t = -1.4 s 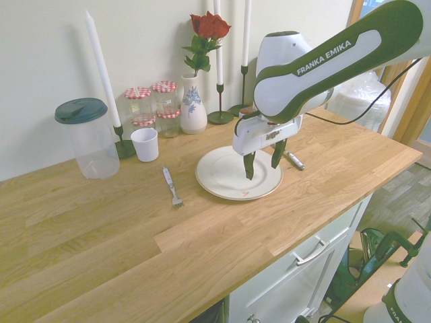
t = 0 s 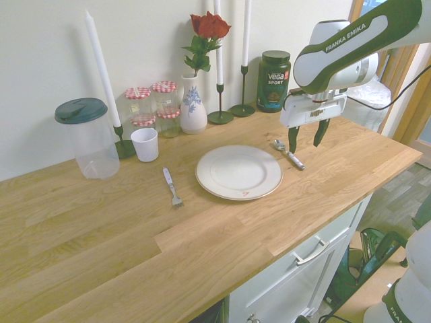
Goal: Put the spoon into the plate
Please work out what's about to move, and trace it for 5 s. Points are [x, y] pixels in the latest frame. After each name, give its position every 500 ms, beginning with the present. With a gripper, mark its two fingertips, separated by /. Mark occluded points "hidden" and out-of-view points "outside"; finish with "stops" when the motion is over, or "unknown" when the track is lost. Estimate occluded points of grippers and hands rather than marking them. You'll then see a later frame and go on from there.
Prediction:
metal spoon with white handle: [288, 154] [288, 154] [288, 154] [288, 154] [287, 153] [283, 145] [267, 138] [245, 153] [232, 168] stops
gripper: [315, 143]/[294, 149] [313, 153]/[293, 160] [311, 157]/[291, 164] [305, 158]/[292, 163] [298, 159]/[291, 161] [294, 159]/[293, 160] [283, 129]/[282, 130] [258, 157]/[257, 157] [241, 179]/[240, 180] [242, 174]/[241, 175] [241, 174]/[240, 175]

